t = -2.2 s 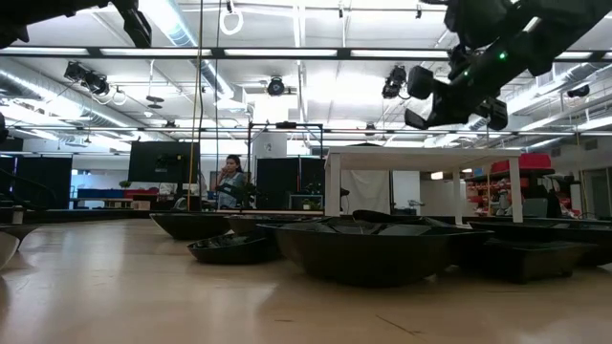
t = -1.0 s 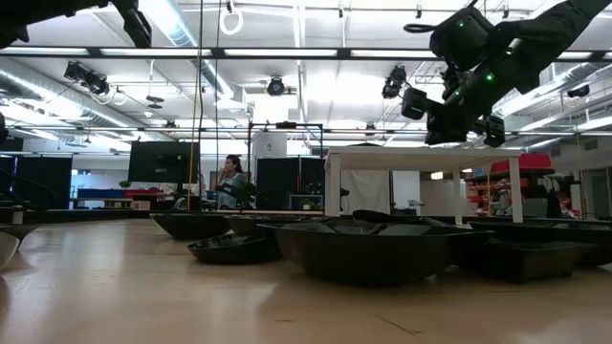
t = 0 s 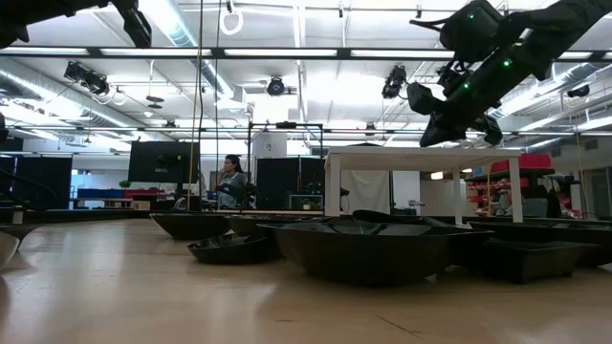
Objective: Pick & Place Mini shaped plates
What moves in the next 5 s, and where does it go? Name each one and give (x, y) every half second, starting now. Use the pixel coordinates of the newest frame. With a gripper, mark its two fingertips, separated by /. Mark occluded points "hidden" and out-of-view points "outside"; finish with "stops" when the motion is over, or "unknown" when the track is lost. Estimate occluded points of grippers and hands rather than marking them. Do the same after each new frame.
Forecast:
small black plate: (271, 224) (271, 224) (271, 224) (271, 224) (271, 224) (271, 224) (271, 224) (271, 224) (268, 200) (271, 143) (315, 77)
robot's right gripper: (420, 144)/(420, 144) (396, 119)/(396, 119) (373, 120)/(374, 120) (332, 152)/(332, 153) (274, 171)/(282, 175) (274, 204)/(278, 205) (274, 204)/(275, 206) (280, 220)/(280, 221) (281, 220)/(281, 220) (283, 138)/(283, 138) (330, 76)/(330, 76)

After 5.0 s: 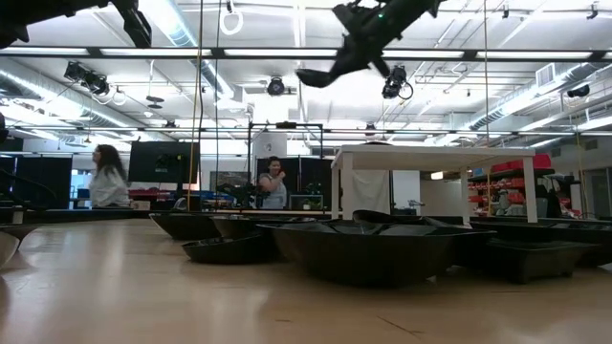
small black plate: (315, 77) (361, 124) (373, 139) (374, 145) stops
robot's right gripper: (330, 76)/(330, 76) (378, 117)/(378, 117) (391, 131)/(394, 132) (377, 110)/(389, 117) (449, 133)/(460, 134) (436, 148)/(437, 148) (441, 145)/(442, 145) (441, 148)/(441, 148) (456, 156)/(456, 156) (449, 147)/(449, 147) (414, 115)/(414, 115)

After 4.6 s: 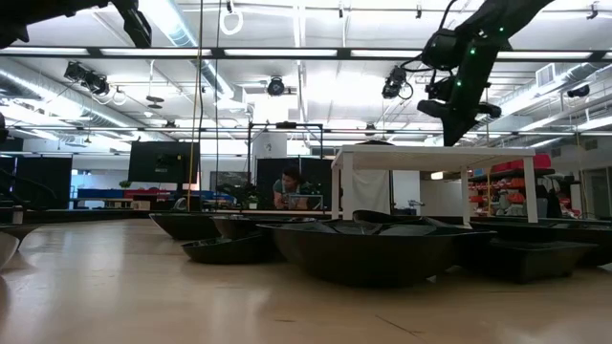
small black oblong plate: (537, 241) (537, 241) (537, 241) (537, 241) (535, 238) (489, 188) (371, 88) (371, 113) (370, 134) hidden hidden
robot's right gripper: (446, 148)/(446, 148) (394, 99)/(394, 99) (389, 77)/(389, 78) (536, 172)/(534, 185) (537, 244)/(537, 252) (483, 187)/(484, 187) (390, 101)/(390, 101) (384, 120)/(384, 121) (386, 128)/(389, 130) (380, 104)/(389, 110) (378, 105)/(379, 110)

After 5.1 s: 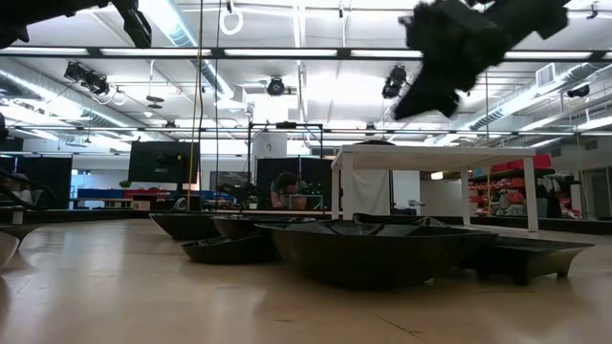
small black plate: hidden hidden hidden hidden (538, 147) (514, 145) (480, 142) (447, 140) hidden hidden hidden
robot's right gripper: (395, 115)/(396, 121) (602, 178)/(597, 186) outside outside (608, 186)/(606, 188) (427, 85)/(427, 86) (453, 135)/(453, 135) (453, 136)/(454, 137) (450, 135)/(457, 138) (432, 130)/(442, 134) (401, 86)/(404, 89)

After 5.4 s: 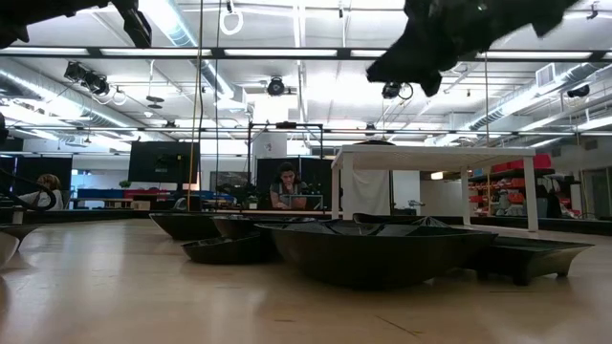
small black plate: (427, 229) (427, 229) (427, 229) (428, 230) (433, 232) (425, 185) (407, 107) hidden hidden hidden hidden
robot's right gripper: (367, 74)/(368, 79) (370, 113)/(370, 126) (479, 180)/(493, 203) (429, 209)/(450, 228) (434, 237)/(444, 244) (432, 167)/(433, 168) (414, 112)/(414, 112) (426, 136)/(426, 136) (424, 137)/(430, 139) (417, 133)/(423, 136) (428, 148)/(428, 148)

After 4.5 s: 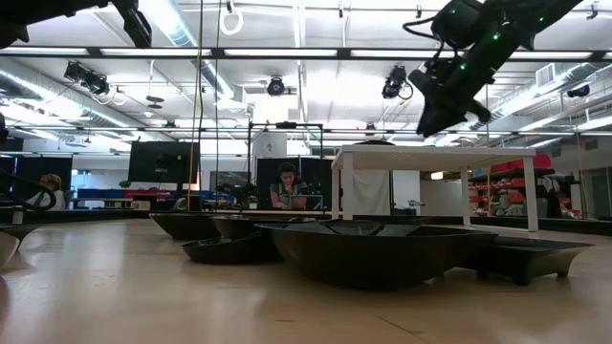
robot's right gripper: (417, 133)/(423, 136) (428, 148)/(428, 148) (405, 123)/(406, 124) (368, 67)/(368, 68) (407, 79)/(409, 94) (434, 180)/(455, 205) (388, 210)/(408, 224) (383, 207)/(399, 218) (385, 222)/(390, 224) (383, 220)/(388, 223) (381, 219)/(387, 222)

